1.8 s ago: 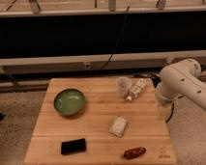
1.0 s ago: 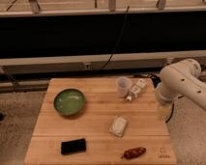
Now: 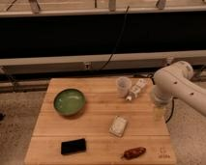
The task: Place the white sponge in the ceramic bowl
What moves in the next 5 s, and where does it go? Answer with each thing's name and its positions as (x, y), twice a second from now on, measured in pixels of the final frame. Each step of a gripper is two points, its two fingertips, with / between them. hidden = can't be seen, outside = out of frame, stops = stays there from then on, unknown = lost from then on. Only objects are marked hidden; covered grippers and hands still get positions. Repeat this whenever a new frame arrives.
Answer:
robot's right gripper: (155, 120)/(148, 97) (149, 122)/(139, 100) (143, 124)/(130, 104) (140, 127)/(124, 109) (135, 128)/(118, 112) (133, 128)/(115, 115) (132, 128)/(113, 116) (131, 128)/(112, 117) (131, 128)/(111, 118) (130, 128)/(110, 119) (129, 129)/(109, 121)

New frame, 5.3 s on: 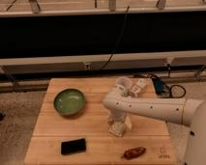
white sponge: (118, 126) (118, 126) (118, 126) (118, 126) (115, 126) (115, 126) (118, 127) (117, 126) (115, 124) (113, 122) (111, 120)
robot's right gripper: (128, 130)/(109, 122) (128, 130)/(108, 123) (128, 131)/(107, 124) (127, 131)/(107, 124) (121, 129)/(111, 126) (118, 128)/(116, 127) (117, 127)/(115, 127) (116, 126)/(114, 126) (114, 124)/(112, 123) (112, 122)/(110, 122) (111, 121)/(109, 120)

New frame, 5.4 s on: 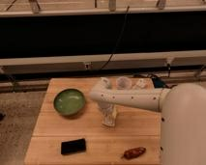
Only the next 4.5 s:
white sponge: (110, 118) (107, 114) (104, 110) (100, 107) (94, 103) (90, 99) (87, 97) (84, 96) (83, 96) (82, 96)
robot's right gripper: (110, 119)/(108, 118) (108, 115)/(106, 115) (105, 111)/(103, 111) (100, 108)/(99, 107) (94, 104)/(93, 104) (91, 101)/(89, 100) (88, 98)/(87, 98) (87, 97)/(84, 98) (92, 97)/(78, 97) (93, 96)/(75, 97)

